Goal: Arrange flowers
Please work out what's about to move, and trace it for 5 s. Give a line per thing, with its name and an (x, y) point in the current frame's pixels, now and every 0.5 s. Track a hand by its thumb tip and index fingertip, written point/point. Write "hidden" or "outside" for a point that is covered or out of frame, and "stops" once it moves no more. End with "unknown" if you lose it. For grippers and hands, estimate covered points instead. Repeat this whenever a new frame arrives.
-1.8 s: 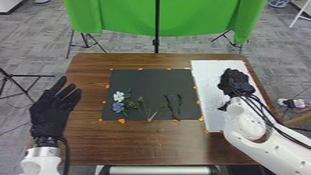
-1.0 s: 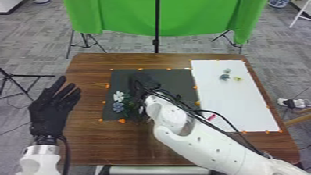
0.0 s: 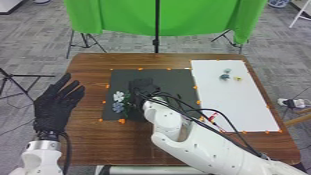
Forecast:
dark blue flower: (225, 77) (225, 77) hidden hidden hidden hidden hidden (155, 111) stops
left hand: (69, 74)/(78, 82) (65, 81)/(75, 88) (66, 84)/(76, 91) (68, 84)/(77, 91) (69, 83)/(79, 91) (71, 83)/(80, 90) (72, 83)/(81, 90) (73, 83)/(82, 90) (74, 84)/(84, 91) stops
right hand: (133, 102)/(131, 98) (161, 79)/(163, 72) (200, 75)/(205, 68) (205, 80)/(209, 76) (181, 85)/(184, 80) (157, 89)/(158, 85) (150, 104)/(149, 99) (152, 101)/(153, 94) (205, 75)/(210, 68) (223, 73)/(228, 67) (228, 77)/(233, 73)

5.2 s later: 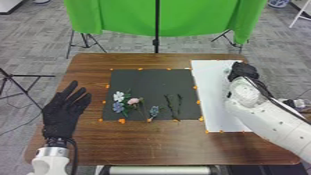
light blue flower: (227, 71) hidden (227, 71) (227, 71) hidden hidden hidden hidden hidden hidden (183, 102)
left hand: (75, 82)/(85, 89) (75, 84)/(84, 91) (75, 84)/(84, 91) (76, 84)/(85, 91) (77, 84)/(86, 91) (78, 81)/(87, 89) (79, 79)/(88, 87) (80, 78)/(89, 86) (80, 80)/(89, 88) stops
right hand: (230, 79)/(235, 76) (193, 81)/(194, 77) (170, 93)/(170, 88) (178, 89)/(179, 83) (197, 77)/(202, 69) (207, 78)/(211, 70) (218, 78)/(221, 71) (223, 80)/(225, 74) (208, 90)/(210, 84) (193, 100)/(196, 93) (192, 93)/(194, 91)

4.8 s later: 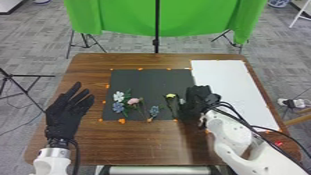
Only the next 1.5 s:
left hand: (79, 83)/(87, 90) (81, 79)/(89, 87) (81, 77)/(90, 85) (80, 75)/(90, 84)
right hand: (184, 105)/(187, 99) (204, 74)/(205, 78) (213, 57)/(211, 69) (207, 60)/(204, 73)

